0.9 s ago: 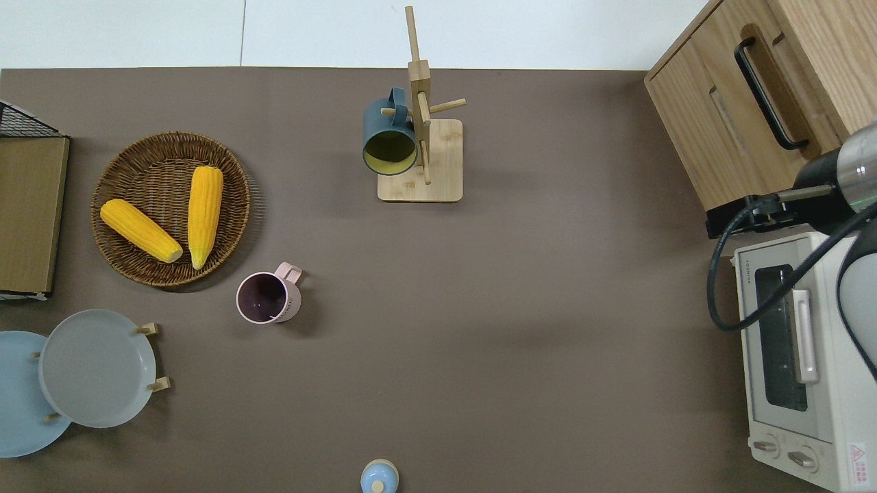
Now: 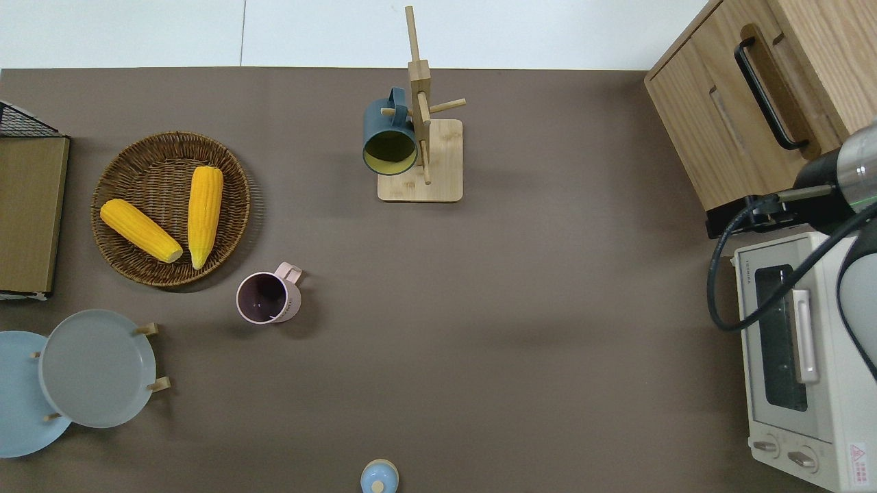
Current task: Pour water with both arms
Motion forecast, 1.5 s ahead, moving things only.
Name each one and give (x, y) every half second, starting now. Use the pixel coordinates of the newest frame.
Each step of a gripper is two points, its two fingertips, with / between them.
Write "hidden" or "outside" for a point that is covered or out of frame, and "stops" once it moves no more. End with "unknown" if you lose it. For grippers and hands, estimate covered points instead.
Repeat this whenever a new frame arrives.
left gripper: outside outside (103, 209)/(101, 222) (127, 208)/(125, 223)

